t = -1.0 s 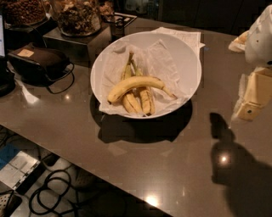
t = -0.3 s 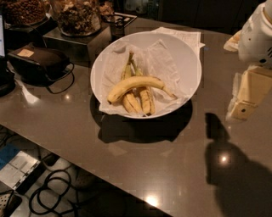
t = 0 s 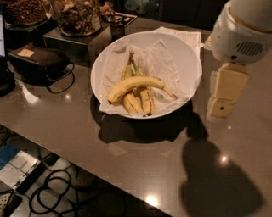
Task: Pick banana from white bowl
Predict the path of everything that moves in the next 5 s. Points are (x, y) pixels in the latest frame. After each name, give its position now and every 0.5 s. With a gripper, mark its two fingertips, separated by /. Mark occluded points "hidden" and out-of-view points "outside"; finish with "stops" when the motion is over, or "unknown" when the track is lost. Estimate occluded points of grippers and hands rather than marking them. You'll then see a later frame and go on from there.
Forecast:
robot gripper: (216, 120)/(205, 47) (191, 114)/(186, 45) (178, 108)/(175, 43) (160, 99)/(159, 42) (149, 95)/(149, 45) (147, 94)/(147, 45) (145, 94)/(145, 47) (142, 95)/(142, 49) (140, 95)/(140, 51) (139, 96)/(139, 53) (138, 96)/(137, 55)

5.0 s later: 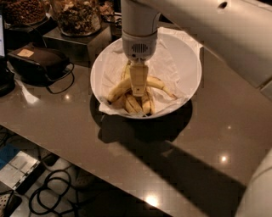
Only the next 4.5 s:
curved yellow banana: (138, 85) (138, 85) (138, 85) (137, 88) (135, 88) (131, 84) (122, 77) (114, 73) (108, 73) (85, 72)
robot gripper: (138, 96)/(137, 55) (137, 97)/(136, 60) (136, 95)/(136, 69) (136, 94)/(136, 77) (135, 92)/(135, 78) (131, 88)/(132, 75) (122, 82)/(123, 68) (113, 78)/(114, 64) (108, 78)/(109, 64) (84, 79)/(86, 63)

